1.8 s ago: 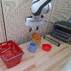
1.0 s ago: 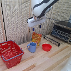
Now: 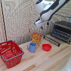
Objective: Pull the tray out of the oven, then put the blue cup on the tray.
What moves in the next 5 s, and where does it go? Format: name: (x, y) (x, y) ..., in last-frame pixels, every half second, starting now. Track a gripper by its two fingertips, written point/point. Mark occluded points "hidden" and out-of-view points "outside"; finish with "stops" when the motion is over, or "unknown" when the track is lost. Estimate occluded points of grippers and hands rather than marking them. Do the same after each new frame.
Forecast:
dark metal oven tray: (65, 31) (65, 31) (65, 31) (65, 31) (65, 31) (65, 31) (65, 31) (64, 31) (62, 32) (61, 33) (60, 33)
gripper: (48, 25)/(43, 29) (53, 26)/(48, 30) (58, 27)/(54, 32) (59, 29)/(56, 34) (61, 30)/(57, 35) (64, 31)/(60, 35) (64, 33)/(61, 36) (64, 33)/(63, 34) (61, 34)/(61, 34) (58, 34)/(58, 34) (58, 35)/(57, 36)

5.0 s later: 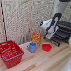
gripper: (58, 35)/(57, 36) (59, 28)/(56, 32) (58, 23)/(54, 28) (53, 22)/(50, 27) (46, 24)/(42, 28) (40, 26)/(36, 29) (34, 28)/(29, 31) (30, 30)/(25, 33) (32, 31)/(27, 34) (37, 32)/(32, 35) (40, 35)/(36, 38)

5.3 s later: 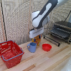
blue cup: (32, 47) (32, 47) (32, 47) (33, 47) (34, 45) (34, 41) (35, 34) (37, 26) (40, 21) (45, 18) (50, 19)
gripper: (40, 38)/(36, 40) (40, 43)/(35, 45) (39, 43)/(36, 44) (38, 43)/(37, 44) (38, 42)/(38, 42) (38, 37)/(38, 37) (40, 30)/(39, 30) (40, 23)/(40, 23) (43, 18)/(43, 18) (49, 15)/(49, 15) (54, 16)/(54, 16)

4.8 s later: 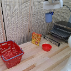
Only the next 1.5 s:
blue cup: (49, 18) (53, 20) (57, 22) (59, 26)
gripper: (53, 15)/(52, 15) (57, 17)/(57, 17) (62, 20)/(61, 20) (63, 24)/(63, 24)

